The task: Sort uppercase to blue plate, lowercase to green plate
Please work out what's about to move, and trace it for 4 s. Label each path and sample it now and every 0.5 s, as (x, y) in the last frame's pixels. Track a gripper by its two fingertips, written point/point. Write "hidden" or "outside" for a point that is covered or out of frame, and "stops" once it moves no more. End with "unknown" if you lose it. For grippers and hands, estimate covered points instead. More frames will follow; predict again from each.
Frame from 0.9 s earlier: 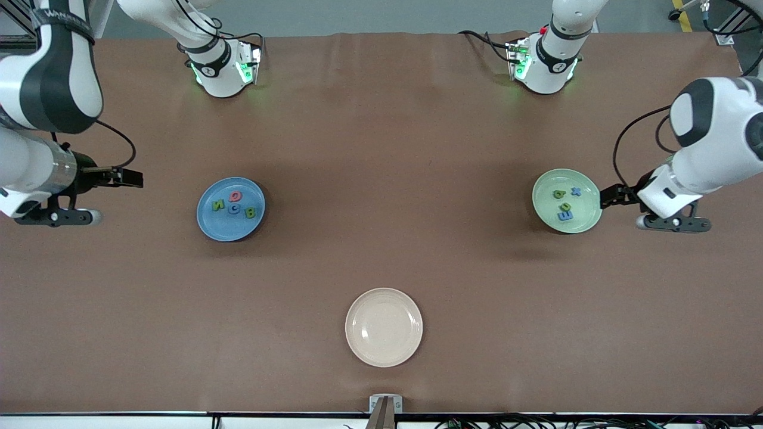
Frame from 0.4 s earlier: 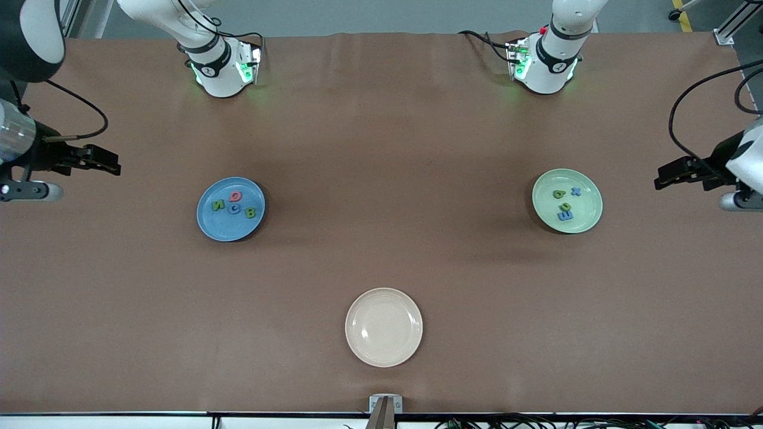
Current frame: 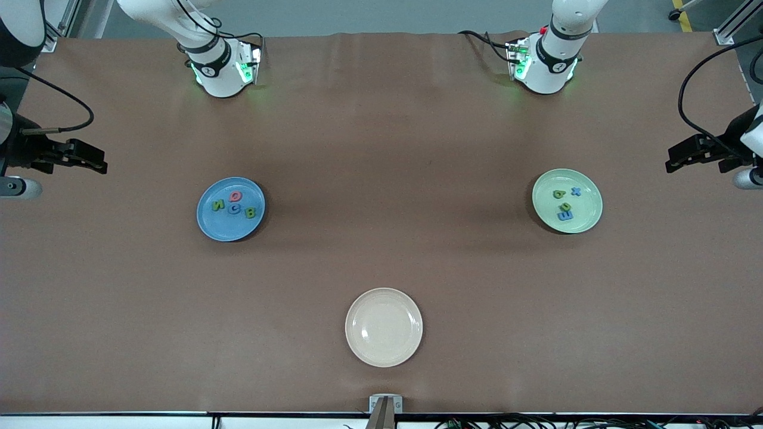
robot's left gripper: (668, 169)/(717, 169) (674, 163)/(726, 164) (660, 159)/(711, 162) (653, 157)/(704, 160) (648, 157)/(699, 161) (650, 157)/(701, 161) (657, 156)/(709, 159) (666, 151)/(720, 154) (666, 151)/(720, 154)
robot's right gripper: (56, 170)/(105, 169) (55, 174)/(102, 174) (45, 163)/(93, 164) (40, 141)/(88, 141) (48, 134)/(93, 134) (58, 127)/(102, 125) (65, 122)/(109, 120) (62, 119)/(107, 117) (53, 111)/(100, 109)

